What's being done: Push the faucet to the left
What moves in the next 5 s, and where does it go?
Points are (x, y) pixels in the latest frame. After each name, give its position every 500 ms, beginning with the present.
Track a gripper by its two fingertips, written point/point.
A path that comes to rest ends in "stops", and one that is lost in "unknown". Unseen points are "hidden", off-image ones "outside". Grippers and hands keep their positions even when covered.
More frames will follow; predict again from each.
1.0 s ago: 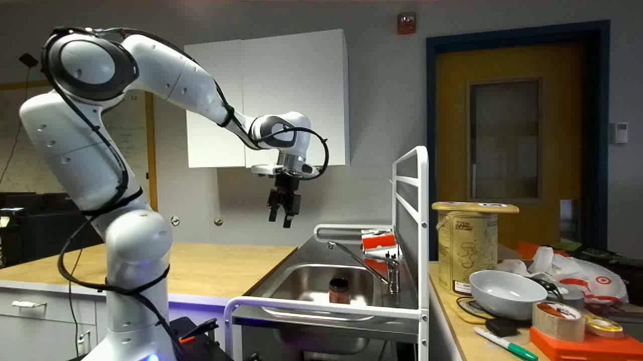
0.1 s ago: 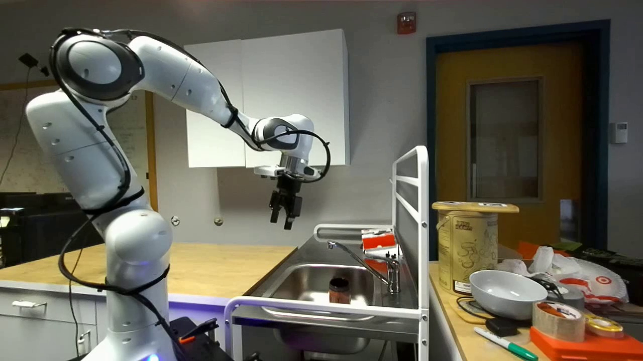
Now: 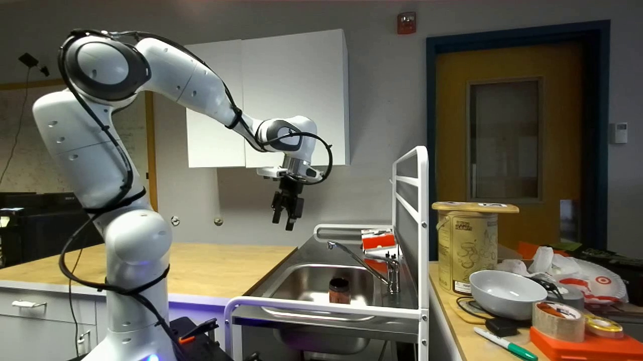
gripper: (289, 230)/(276, 223) (307, 231)/(298, 223) (326, 235)/(323, 227) (340, 246)/(340, 240) (346, 252)/(347, 248) (346, 253)/(348, 251) (346, 253)/(347, 252) (347, 252)/(348, 252) (348, 252)/(349, 252) (348, 251)/(350, 251) (348, 244)/(351, 243)

